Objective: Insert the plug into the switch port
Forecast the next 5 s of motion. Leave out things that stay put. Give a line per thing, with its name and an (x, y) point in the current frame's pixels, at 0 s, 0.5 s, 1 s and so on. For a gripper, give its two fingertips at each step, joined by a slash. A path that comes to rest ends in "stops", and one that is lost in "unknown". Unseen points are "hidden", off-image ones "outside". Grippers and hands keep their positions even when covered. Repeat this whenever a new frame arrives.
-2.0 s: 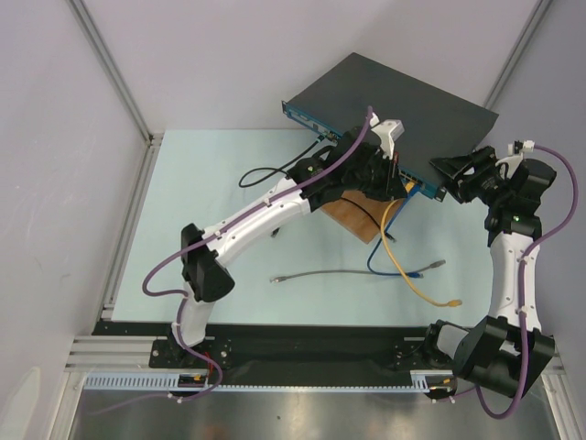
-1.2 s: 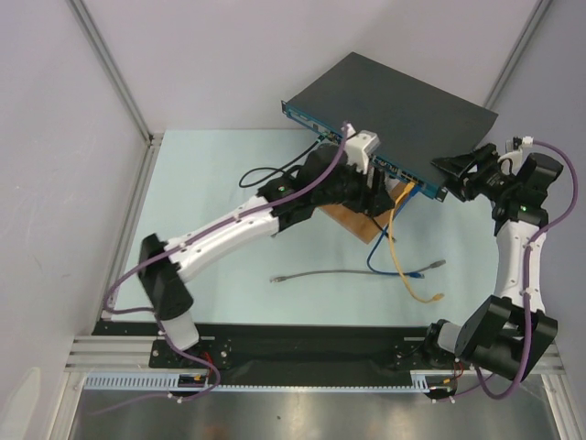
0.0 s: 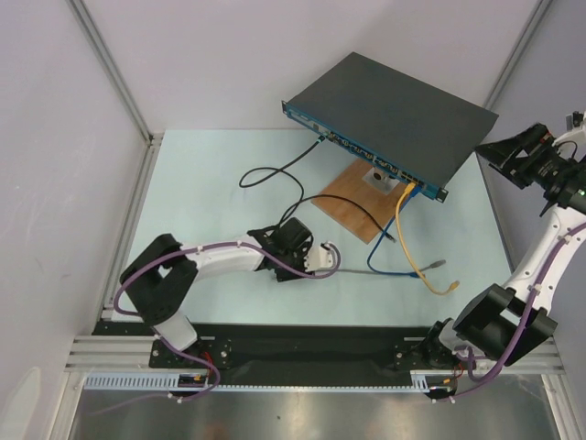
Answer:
grey network cable: (359, 271) (314, 238) (279, 214) (276, 262) (281, 288) (282, 289) (282, 289) (282, 287) (283, 281) (285, 270) (288, 266)
robot's left gripper: (291, 263)/(292, 277) (261, 248)/(261, 248) (219, 223)/(219, 223) (237, 217)/(237, 217) (240, 224)/(244, 245) (309, 264)/(308, 284) (354, 267)/(352, 281) (352, 276)/(349, 286) (331, 277)/(331, 277) (321, 232)/(321, 232) (322, 224)/(322, 224)
robot's right gripper: (478, 148)/(492, 162) (471, 140)/(486, 151) (392, 159)/(409, 146) (307, 236)/(309, 201) (299, 246)/(304, 218) (367, 173)/(386, 153) (415, 153)/(435, 147) (417, 152)/(435, 146) (420, 150)/(433, 146) (387, 168)/(393, 165) (359, 196)/(365, 191)

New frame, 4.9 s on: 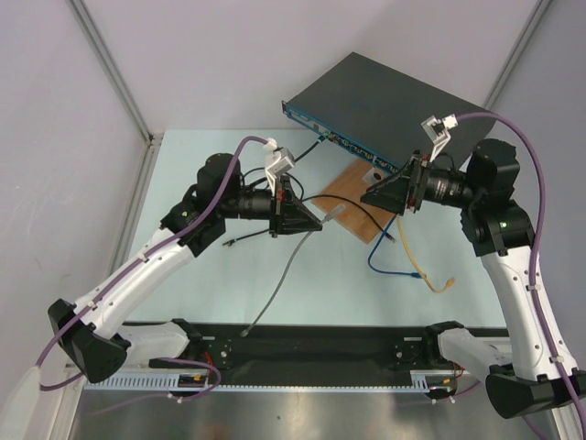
grey network cable: (287, 266) (290, 267) (294, 267) (295, 273) (293, 268) (292, 264) (306, 263) (331, 258) (357, 254) (361, 255) (363, 256)
robot's left gripper: (322, 225)/(322, 225) (325, 223)/(325, 223) (328, 222)/(328, 222) (326, 204)/(333, 218) (324, 206)/(331, 220) (330, 213)/(330, 213) (350, 215)/(350, 215) (384, 197)/(384, 197) (391, 197)/(391, 197) (395, 199)/(395, 199) (396, 199)/(396, 199)
robot's right gripper: (362, 195)/(367, 189) (344, 201)/(350, 197) (342, 200)/(342, 200) (342, 205)/(342, 205) (343, 197)/(343, 197) (342, 196)/(343, 196) (393, 145)/(404, 149) (460, 154)/(478, 171) (452, 169)/(461, 189) (441, 167)/(448, 182) (441, 169)/(447, 181)

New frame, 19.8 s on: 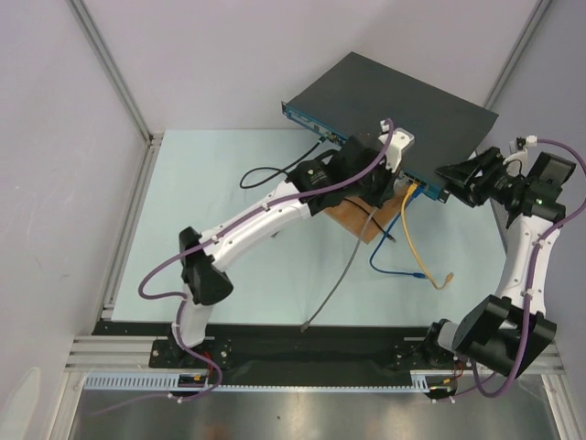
grey network cable: (354, 252) (328, 244) (330, 236) (327, 240) (324, 239) (325, 234) (340, 242) (352, 251) (356, 253) (360, 253) (361, 253)
robot's left gripper: (391, 194)/(391, 194) (367, 192)/(367, 192) (377, 188)/(377, 188) (374, 190)/(374, 190) (370, 185)/(374, 192) (373, 183)/(373, 183) (383, 181)/(383, 181) (388, 194)/(388, 194) (392, 195)/(392, 195) (394, 197)/(394, 197) (397, 194)/(397, 194)
robot's right gripper: (441, 171)/(446, 184) (457, 150)/(465, 158) (396, 165)/(401, 165) (384, 172)/(384, 172) (381, 169)/(381, 169) (382, 168)/(382, 168) (441, 139)/(448, 152) (459, 165)/(466, 187) (440, 163)/(443, 180) (438, 164)/(439, 177) (438, 164)/(438, 177)

